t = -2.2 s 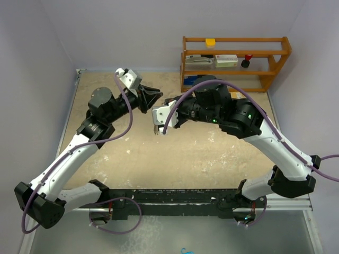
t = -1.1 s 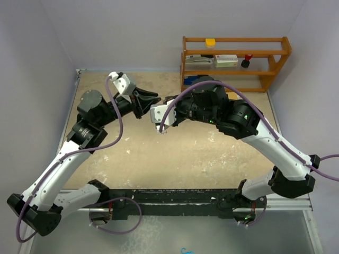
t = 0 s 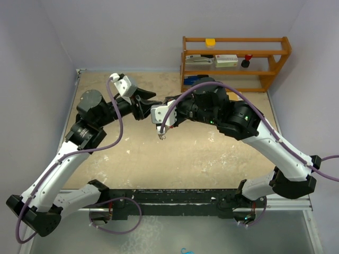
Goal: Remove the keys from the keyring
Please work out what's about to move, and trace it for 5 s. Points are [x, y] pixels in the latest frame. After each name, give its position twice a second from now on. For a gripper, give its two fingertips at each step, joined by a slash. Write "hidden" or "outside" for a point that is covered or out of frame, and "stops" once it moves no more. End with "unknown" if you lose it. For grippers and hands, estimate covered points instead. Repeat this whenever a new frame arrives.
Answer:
metal key holder with red handle and rings: [163, 121] [162, 119] [164, 117] [164, 117] [164, 118] [165, 117] [165, 117] [168, 114] [165, 111] [160, 109] [162, 119]
robot's left gripper: [156, 94]/[161, 101] [155, 94]/[159, 101] [159, 94]/[163, 101] [161, 93]/[165, 101] [162, 95]/[165, 102] [163, 95]/[166, 102] [164, 96]/[167, 103] [169, 97]/[170, 102] [163, 91]/[164, 92] [156, 90]/[157, 90] [151, 83]/[151, 84]

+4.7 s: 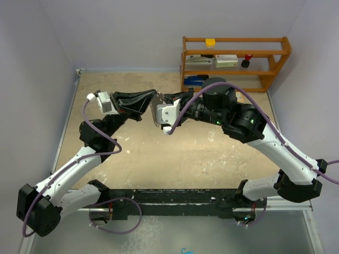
metal key holder with red handle and rings: [158, 110] [166, 128] [156, 119] [159, 120] [163, 122] [160, 123] [159, 123] [161, 124] [164, 124] [169, 126] [168, 127]
robot's left gripper: [154, 89]/[154, 89] [153, 83]/[154, 84] [150, 83]/[153, 88] [161, 91]/[162, 93] [151, 88]/[153, 90] [154, 89]/[156, 90] [157, 88]/[161, 92] [152, 83]/[157, 88] [159, 94]/[163, 101] [165, 99]/[167, 106] [164, 100]/[166, 107]
robot's right gripper: [163, 96]/[163, 96] [163, 100]/[163, 99] [163, 100]/[163, 99] [164, 98]/[164, 97] [164, 97]/[164, 96] [164, 102]/[164, 101] [165, 102]/[165, 101] [165, 104]/[165, 104] stops

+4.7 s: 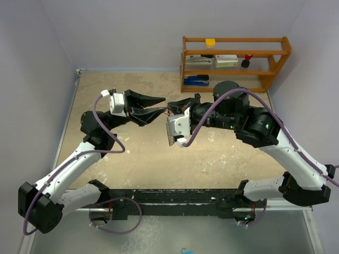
metal key holder with red handle and rings: [171, 127] [166, 127] [161, 127] [163, 123] [166, 118] [169, 114] [169, 115] [168, 117] [170, 115] [173, 112] [175, 111]
robot's left gripper: [165, 99]/[167, 106] [165, 101]/[166, 109] [165, 100]/[167, 108] [167, 101]/[168, 108] [170, 100]/[171, 107] [174, 98]/[174, 101] [174, 96]/[174, 103] [175, 98]/[174, 104] [177, 96]/[176, 100] [179, 92]/[179, 96] [178, 93]/[178, 96]
robot's right gripper: [168, 104]/[168, 104] [168, 104]/[168, 103] [167, 105]/[167, 104] [167, 103]/[167, 102] [167, 103]/[167, 102] [170, 99]/[170, 98] [170, 98]/[170, 97] [169, 98]/[169, 97] [171, 96]/[171, 95] [173, 92]/[173, 92] [174, 94]/[174, 93]

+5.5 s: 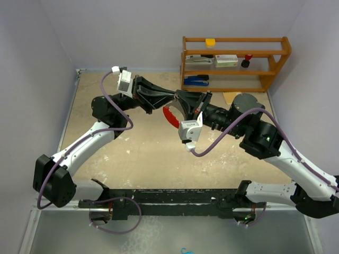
metal key holder with red handle and rings: [174, 114] [175, 113] [166, 125] [166, 111] [165, 110] [164, 103] [167, 88] [172, 91] [173, 88] [174, 88] [169, 87]
robot's left gripper: [178, 93]/[178, 94] [180, 88]/[180, 89] [178, 72]/[179, 73] [172, 69]/[173, 70] [158, 72]/[161, 73] [148, 71]/[150, 72] [147, 73]/[150, 74] [160, 71]/[165, 78] [166, 75]/[174, 82] [158, 71]/[168, 79] [166, 76]/[179, 88]
robot's right gripper: [174, 94]/[174, 93] [177, 91]/[177, 91] [175, 95]/[175, 94] [168, 100]/[168, 100] [168, 99]/[168, 98] [163, 54]/[163, 53] [169, 63]/[169, 61] [175, 69]/[175, 67] [174, 71]/[175, 70] [174, 70]/[175, 68] [169, 72]/[170, 71]

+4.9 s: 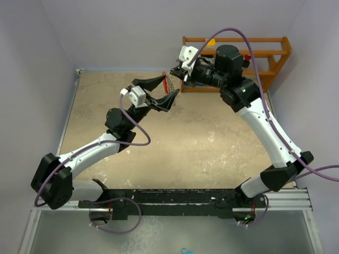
metal key holder with red handle and rings: [169, 86] [170, 91] [168, 94] [165, 94] [164, 95] [163, 95] [164, 97] [162, 101] [164, 109] [175, 113] [177, 97]
robot's left gripper: [166, 75]/[178, 88] [156, 73]/[174, 81] [154, 71]/[171, 78] [158, 73]/[170, 79] [165, 78]/[167, 79] [164, 78]/[166, 80] [164, 81]/[165, 82] [160, 84]/[162, 85] [145, 84]/[146, 84] [150, 70]/[160, 77] [156, 80]/[164, 87]
robot's right gripper: [170, 72]/[171, 70] [167, 73]/[168, 72] [166, 75]/[166, 73] [166, 77]/[166, 75] [166, 77]/[166, 75] [170, 78]/[170, 76] [170, 81]/[171, 79] [170, 84]/[170, 82] [173, 82]/[174, 81] stops

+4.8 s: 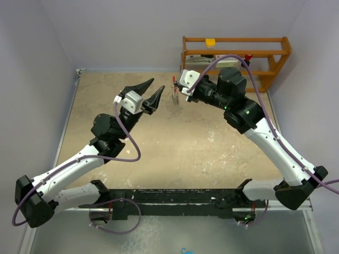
metal key holder with red handle and rings: [175, 91] [182, 111] [167, 102] [164, 96] [180, 107] [169, 104] [175, 106] [179, 107] [173, 104] [166, 102] [169, 103]
robot's left gripper: [154, 78]/[163, 85] [163, 85]/[170, 91] [162, 85]/[168, 90] [157, 84]/[164, 88] [157, 85]/[164, 91] [162, 87]/[170, 94] [163, 86]/[171, 93] [165, 86]/[171, 91] [164, 86]/[170, 90] stops
robot's right gripper: [175, 83]/[176, 81] [175, 84]/[175, 82] [175, 84]/[175, 82] [174, 84]/[175, 82] [174, 85]/[175, 83] [174, 85]/[174, 83] [171, 86]/[172, 84] [171, 87]/[171, 85] stops

